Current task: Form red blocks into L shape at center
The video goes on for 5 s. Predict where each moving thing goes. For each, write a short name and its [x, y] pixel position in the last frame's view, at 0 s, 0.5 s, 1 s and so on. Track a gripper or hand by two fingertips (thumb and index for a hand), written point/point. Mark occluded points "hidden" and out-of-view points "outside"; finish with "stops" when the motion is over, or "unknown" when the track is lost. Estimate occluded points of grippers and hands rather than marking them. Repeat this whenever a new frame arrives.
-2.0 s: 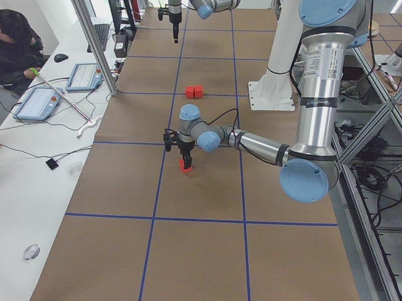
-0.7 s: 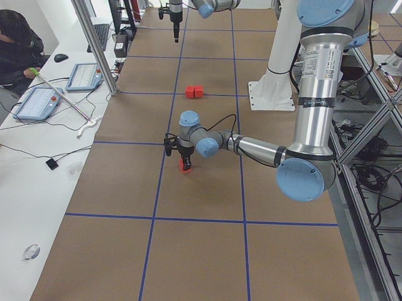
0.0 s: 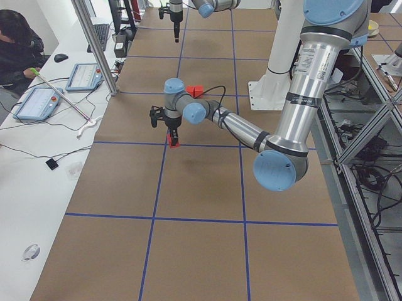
red block: [173, 141] [166, 121] [164, 114] [166, 106] [170, 100] [173, 97] [176, 95] [178, 95] [182, 94] [187, 93] [189, 93]
hand on the left: outside outside outside outside outside [4, 27]/[1, 24] [13, 40]/[12, 39] [27, 60]/[29, 63] [29, 75]/[31, 79] [26, 86]/[26, 91] [23, 90]/[21, 95]
hand on the right: [33, 70]/[30, 75] [33, 70]/[30, 75] [33, 70]/[30, 75] [33, 70]/[30, 75] [26, 57]/[23, 60] [14, 33]/[10, 29] [7, 21]/[4, 15] [4, 16]/[1, 12] [5, 14]/[2, 9] [7, 12]/[5, 7] [17, 11]/[15, 4]
robot's left gripper: [173, 146]/[172, 138] [164, 123]/[165, 116] [161, 115]/[165, 109] [159, 107]/[167, 103] [167, 102]/[175, 98] [169, 100]/[178, 98] [170, 95]/[179, 93] [174, 95]/[182, 95] [178, 96]/[186, 95] [183, 94]/[191, 94] [185, 95]/[193, 94]

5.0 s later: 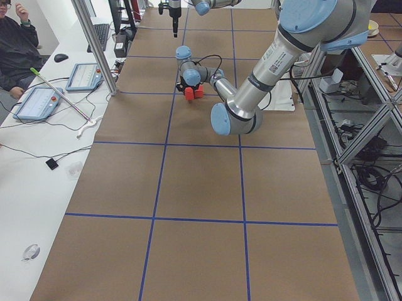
hand on the right: [17, 11]/[16, 4] [12, 9]/[10, 4] [7, 8]/[4, 3] stops
robot's left gripper: [185, 95]/[193, 94] [186, 95]/[194, 94] [188, 95]/[196, 94] [188, 94]/[196, 94] [187, 94]/[196, 94] [186, 94]/[195, 93] [181, 92]/[191, 91] [181, 90]/[191, 89] [174, 90]/[185, 89] [158, 107]/[173, 105] [145, 144]/[163, 138]
robot's right gripper: [176, 37]/[176, 29] [176, 37]/[176, 29] [176, 37]/[176, 29] [176, 37]/[176, 29] [176, 37]/[176, 29] [176, 37]/[176, 29] [176, 37]/[176, 30] [176, 37]/[176, 30] [176, 37]/[176, 30] [175, 35]/[175, 28] [173, 28]/[173, 21]

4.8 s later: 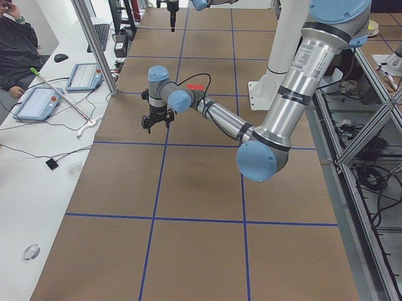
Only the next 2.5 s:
robot's left gripper: [149, 134]/[166, 130] [136, 160]/[154, 152] [140, 173]/[153, 158] [152, 190]/[163, 172] [154, 203]/[161, 182] [158, 216]/[164, 193]
robot's right gripper: [173, 31]/[174, 24] [175, 20]/[175, 13] [183, 11]/[182, 6] [187, 8]/[187, 2] [191, 9]/[192, 3] [196, 8]/[198, 3]

